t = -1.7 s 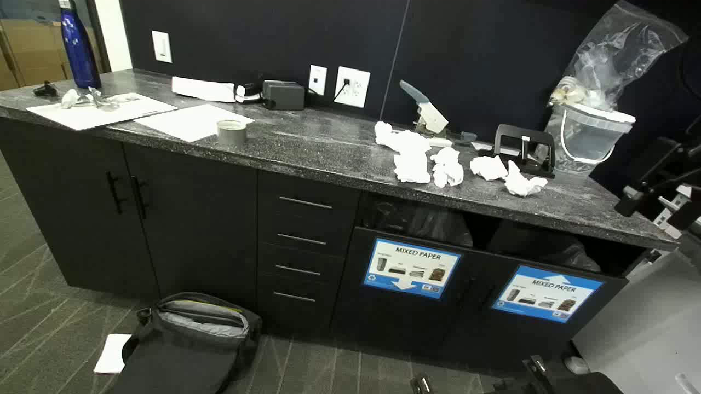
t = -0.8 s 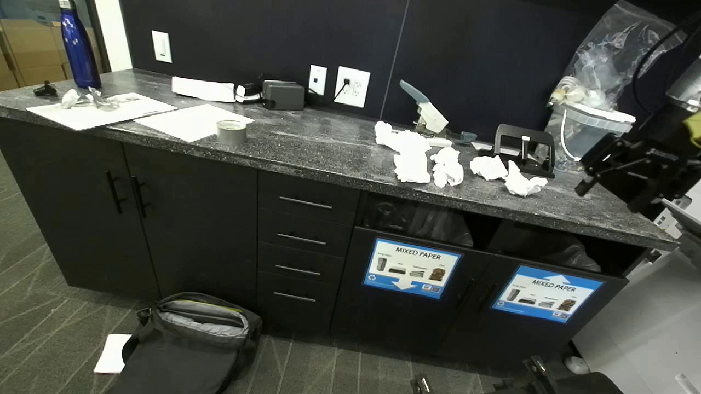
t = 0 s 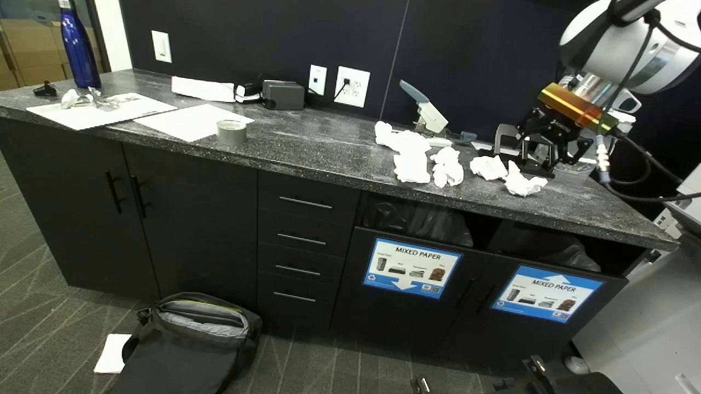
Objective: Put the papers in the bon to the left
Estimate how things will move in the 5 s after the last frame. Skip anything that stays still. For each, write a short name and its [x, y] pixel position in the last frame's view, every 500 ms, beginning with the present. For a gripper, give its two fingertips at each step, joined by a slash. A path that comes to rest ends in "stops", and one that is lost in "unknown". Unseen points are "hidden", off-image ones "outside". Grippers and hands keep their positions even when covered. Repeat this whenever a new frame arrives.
crumpled white paper: [524, 182] [524, 182] [523, 182] [523, 183] [522, 186] [522, 189] [529, 201] [524, 234] [504, 267] [466, 268] [446, 236]
gripper: [547, 170]/[516, 149] [542, 175]/[520, 156] [542, 182]/[522, 166] [536, 188]/[517, 174] [524, 198]/[508, 187] [522, 199]/[514, 195] [544, 215]/[536, 213] [537, 245]/[529, 243] [528, 287]/[521, 287] [478, 280]/[472, 280] [455, 250]/[449, 249]

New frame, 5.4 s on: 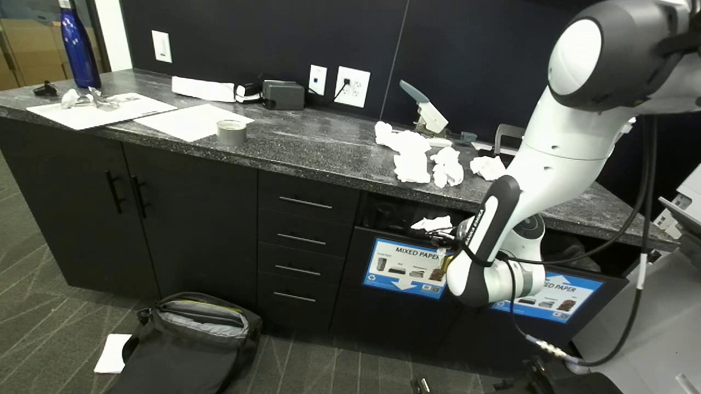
gripper: [441, 247]/[435, 246] [436, 232]/[432, 230] [438, 232]/[428, 229] [449, 234]/[426, 229] [467, 230]/[441, 226] [478, 241]/[449, 239] [501, 196]/[471, 196] [515, 141]/[489, 145] [511, 151]/[490, 157] [504, 158]/[484, 165] [501, 171]/[486, 176]

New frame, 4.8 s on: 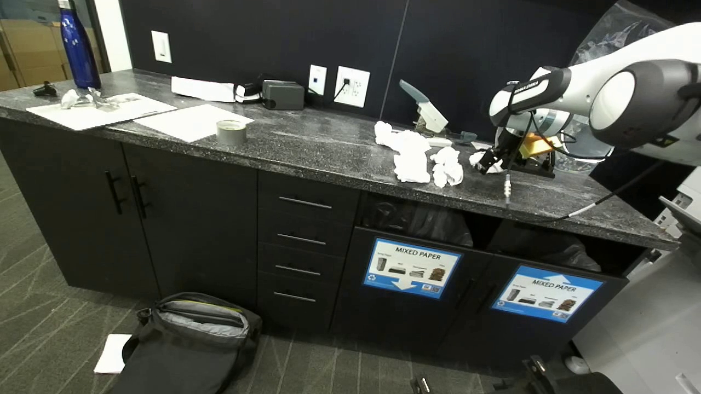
crumpled white paper: [487, 163] [487, 162] [486, 160] [485, 159] [483, 158] [480, 155] [489, 161] [501, 170] [513, 179] [522, 198] [531, 228]
gripper: [503, 168]/[484, 174] [498, 171]/[489, 173] [500, 168]/[486, 172] [500, 162]/[482, 168] [495, 161]/[477, 168] [486, 165]/[477, 168] [490, 168]/[489, 168] [513, 179]/[512, 179] [528, 191]/[527, 192] [539, 210]/[539, 210] [552, 240]/[553, 240]

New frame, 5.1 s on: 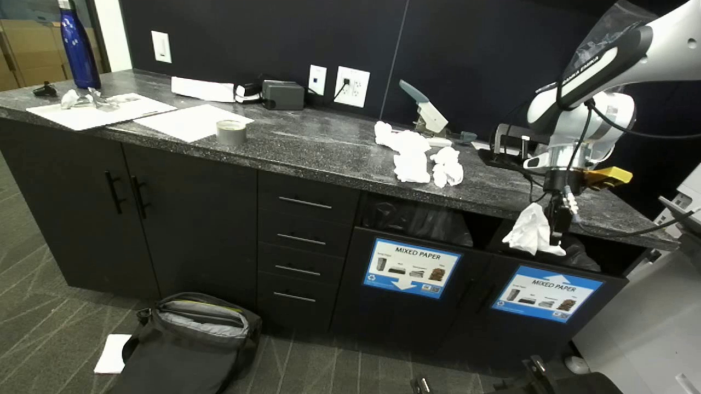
crumpled white paper: [532, 232] [505, 277] [465, 292] [439, 274] [439, 238] [440, 220] [443, 221] [446, 228] hidden hidden hidden
gripper: [554, 246]/[554, 246] [537, 300]/[538, 300] [477, 324]/[477, 325] [438, 288]/[437, 288] [440, 247]/[439, 247] [447, 240]/[444, 239] [456, 239]/[438, 234] [472, 239]/[446, 234] [482, 263]/[453, 261] [482, 288]/[453, 291] [483, 301]/[453, 305]

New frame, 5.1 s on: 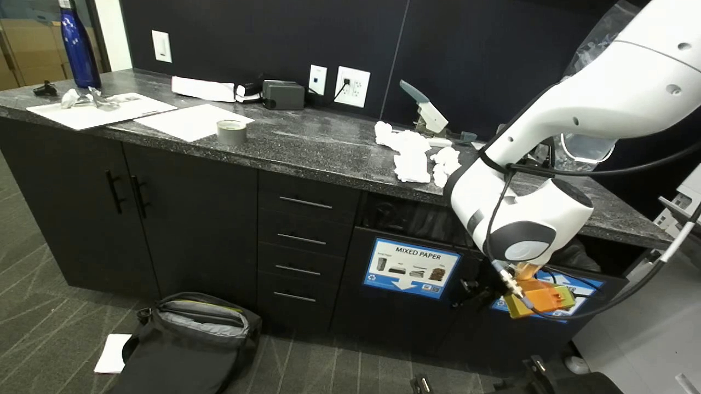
gripper: [482, 303]/[452, 309] [482, 310]/[465, 327] [492, 253]/[473, 266] [491, 187]/[466, 186] [481, 141]/[452, 133] [485, 154]/[455, 151] [484, 159]/[455, 154] [474, 165]/[446, 157] [464, 173]/[439, 166] [465, 178]/[439, 173] [469, 169]/[443, 166]

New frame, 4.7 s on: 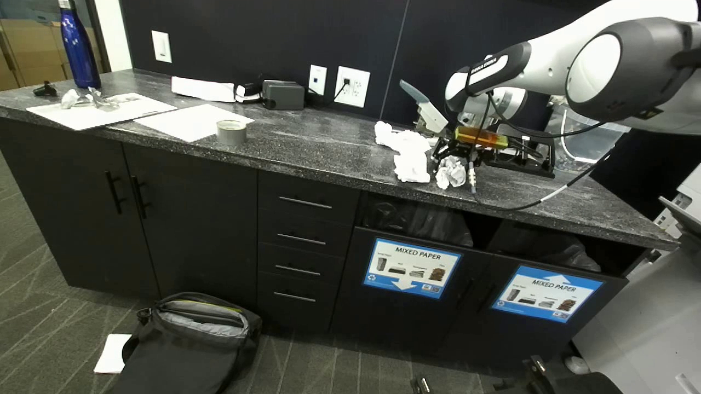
crumpled white paper: [450, 175] [451, 178] [452, 180] [452, 181] [452, 181] [453, 181] [454, 181] [460, 183] [478, 197] [485, 236] [467, 263]
gripper: [464, 175]/[438, 170] [474, 170]/[447, 169] [469, 167]/[442, 165] [478, 165]/[449, 164] [471, 172]/[443, 169] [466, 177]/[440, 173] [462, 181]/[438, 178] [458, 183]/[448, 183] [480, 197]/[475, 198] [490, 244]/[485, 245] [464, 269]/[459, 269]

